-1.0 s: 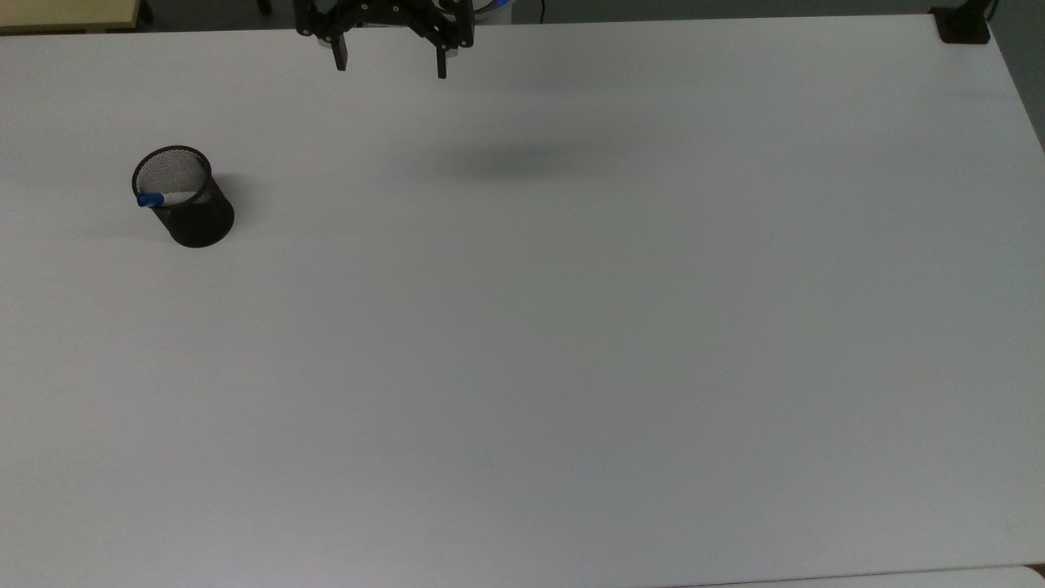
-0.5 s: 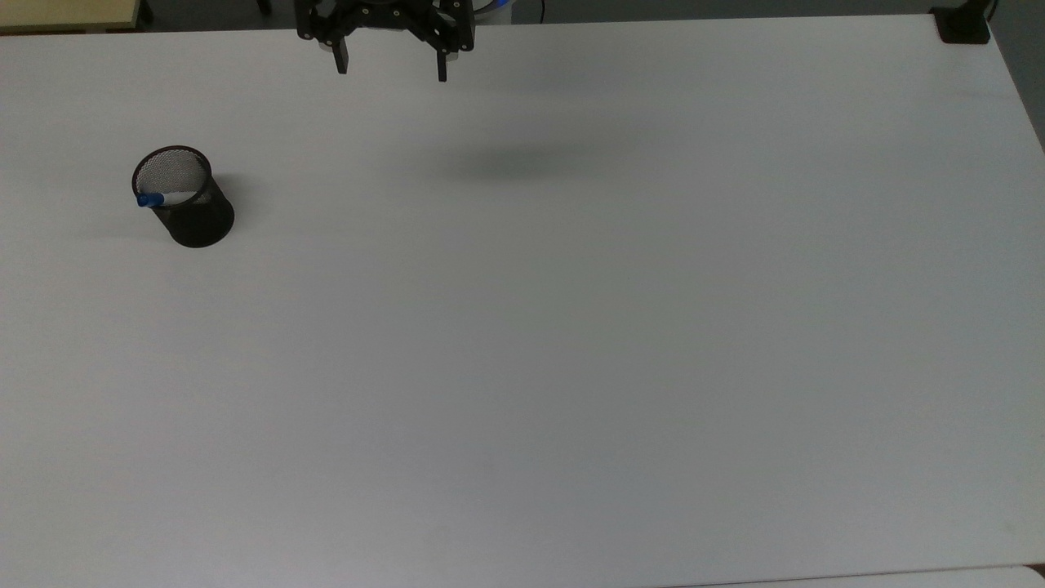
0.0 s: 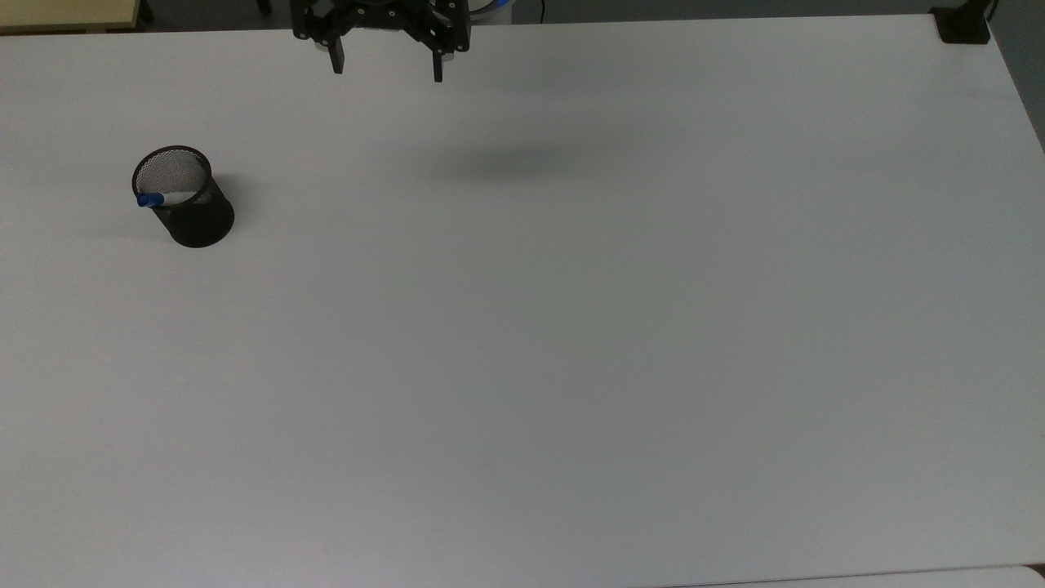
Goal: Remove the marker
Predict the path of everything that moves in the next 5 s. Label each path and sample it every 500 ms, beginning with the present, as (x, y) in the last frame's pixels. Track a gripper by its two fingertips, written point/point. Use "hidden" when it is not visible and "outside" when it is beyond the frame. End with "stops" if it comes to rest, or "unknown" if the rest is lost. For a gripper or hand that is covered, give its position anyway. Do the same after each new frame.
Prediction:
white marker with blue cap: (175, 199) (175, 199) (175, 199) (175, 199) (175, 199) (174, 198) (167, 194) (151, 162) (190, 118) (315, 150) (348, 186)
gripper: (344, 67)/(435, 74) (241, 72)/(330, 86) (141, 115)/(224, 130) (122, 171)/(173, 182) (128, 193)/(156, 199) (136, 201)/(158, 206) (136, 201)/(151, 205) (100, 159)/(116, 163) (159, 115)/(177, 118) (305, 163)/(320, 163) (338, 197)/(356, 197)

